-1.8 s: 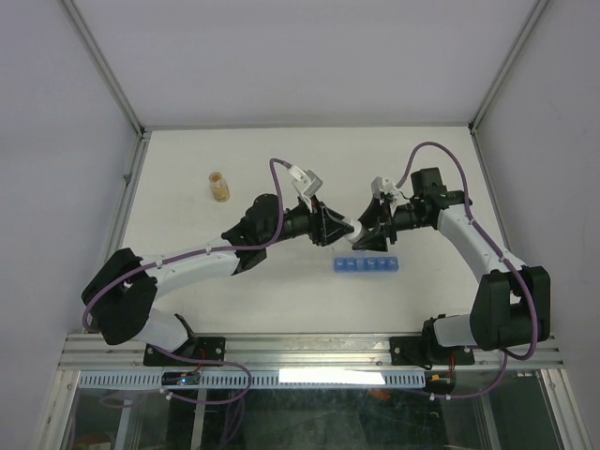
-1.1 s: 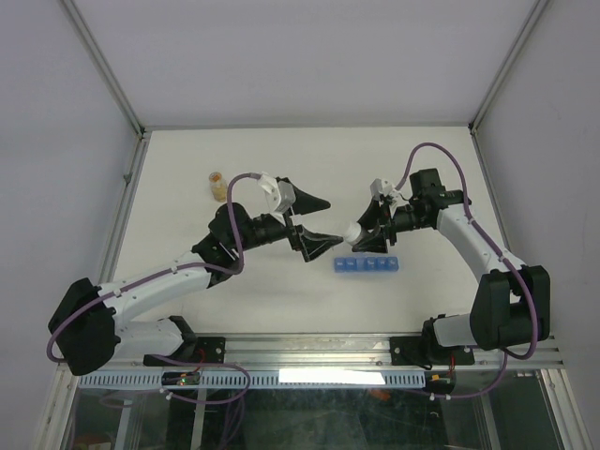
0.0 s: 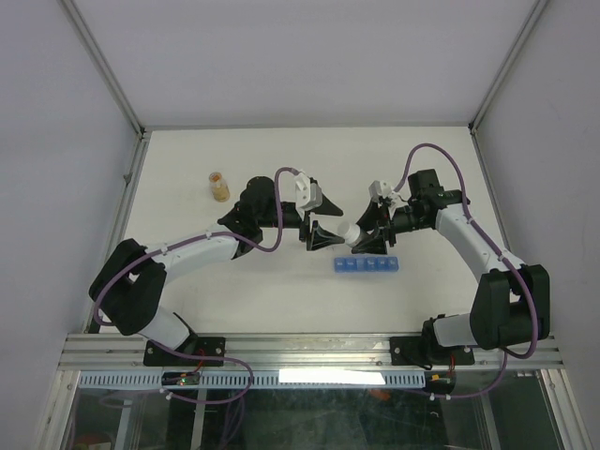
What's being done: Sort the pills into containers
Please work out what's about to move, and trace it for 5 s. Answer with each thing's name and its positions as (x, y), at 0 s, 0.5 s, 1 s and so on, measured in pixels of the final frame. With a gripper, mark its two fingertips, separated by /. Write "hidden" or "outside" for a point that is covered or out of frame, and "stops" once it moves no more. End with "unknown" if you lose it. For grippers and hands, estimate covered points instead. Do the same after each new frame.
white bottle cap: (345, 230) (346, 229) (348, 230) (347, 227) (344, 221) (340, 212) (324, 209) hidden hidden (269, 236) (269, 236)
robot's left gripper: (343, 214)/(345, 239) (346, 223)/(346, 234) (347, 224)/(349, 234) (344, 222)/(349, 228) (340, 218)/(347, 222) (336, 211)/(343, 214) (312, 211)/(321, 213) (276, 228)/(286, 228) (251, 235)/(279, 234) (281, 177)/(311, 168) (306, 138)/(333, 122)
robot's right gripper: (351, 249)/(348, 234) (351, 249)/(348, 234) (352, 250)/(349, 234) (351, 248)/(349, 233) (351, 247)/(349, 232) (351, 247)/(348, 232) (351, 247)/(348, 232) (351, 247)/(348, 232) (351, 247)/(348, 232) (351, 247)/(348, 232) (361, 238)/(361, 223)

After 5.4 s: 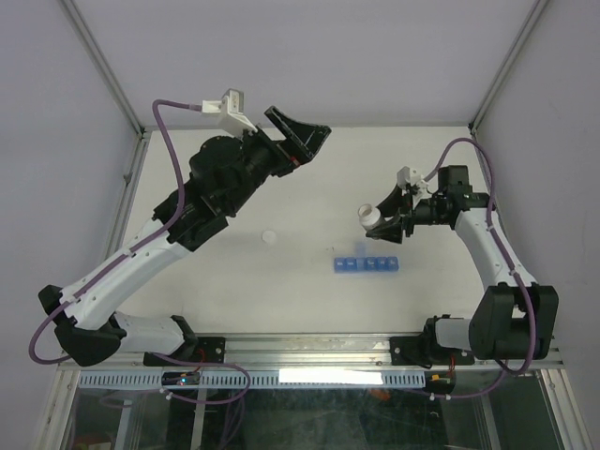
white pill bottle: (374, 219) (386, 191) (405, 153) (384, 205) (381, 226) (379, 238) (381, 252) (385, 265) (384, 268) stops
robot's left gripper: (302, 143)/(329, 128) (310, 210)/(331, 227) (311, 235)/(324, 267) (324, 255)/(327, 290) (334, 252)/(340, 283) (339, 257)/(343, 276) (342, 262)/(344, 274) (344, 264)/(346, 277) stops
robot's right gripper: (366, 232)/(366, 216) (375, 200)/(382, 184) (390, 161)/(398, 143) (374, 218)/(378, 199) (375, 242)/(379, 225) (375, 248)/(379, 232) (381, 265)/(384, 249) (388, 279)/(390, 265) (387, 280)/(388, 267) stops

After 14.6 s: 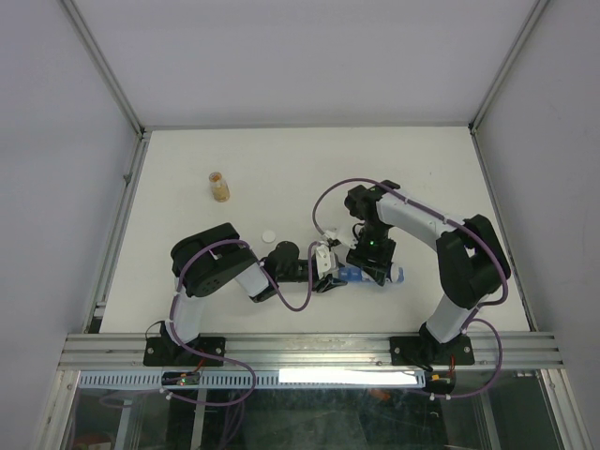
white pill bottle: (382, 273) (382, 271) (373, 252) (362, 230) (356, 199) (362, 205) (362, 207) (362, 208) (362, 208) (359, 213) (355, 218)
robot's left gripper: (345, 269)/(347, 282) (344, 263)/(348, 288) (341, 256)/(346, 285) (322, 247)/(333, 270) (271, 228)/(291, 229) (256, 228)/(276, 228) (261, 234)/(280, 235) (263, 234)/(277, 235) (265, 237)/(280, 238) (268, 239)/(279, 240) (308, 214)/(316, 217)
robot's right gripper: (382, 283)/(386, 270) (381, 280)/(386, 268) (374, 271)/(379, 260) (357, 244)/(361, 231) (345, 209)/(350, 194) (352, 216)/(355, 198) (352, 219)/(354, 202) (352, 219)/(354, 203) (352, 220)/(354, 203) stops

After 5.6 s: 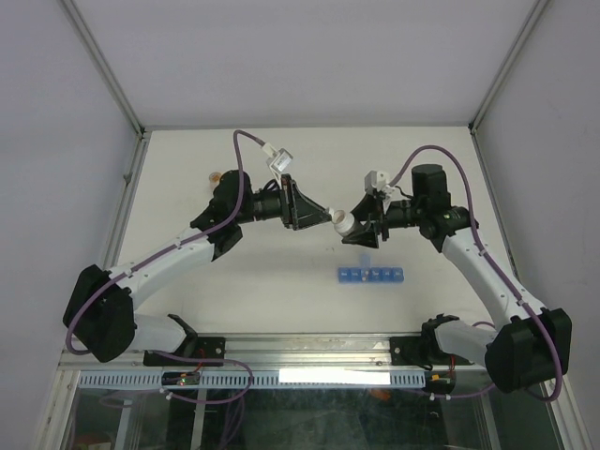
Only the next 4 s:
white pill bottle: (350, 225) (348, 229) (346, 232) stops
white bottle cap: (331, 215) (333, 220) (332, 222) (332, 225) stops
robot's left gripper: (327, 211)/(331, 216) (330, 217)/(333, 220) (329, 219)/(333, 223) (329, 222)/(334, 226) (329, 223)/(335, 226) (331, 226)/(337, 229) (337, 228)/(339, 237) (340, 228)/(339, 252) (333, 222)/(337, 256)
robot's right gripper: (342, 238)/(342, 221) (338, 243)/(339, 226) (337, 243)/(338, 227) (338, 245)/(339, 229) (337, 246)/(339, 230) (339, 247)/(341, 233) (341, 251)/(342, 237) (339, 252)/(339, 236) (338, 248)/(337, 232)

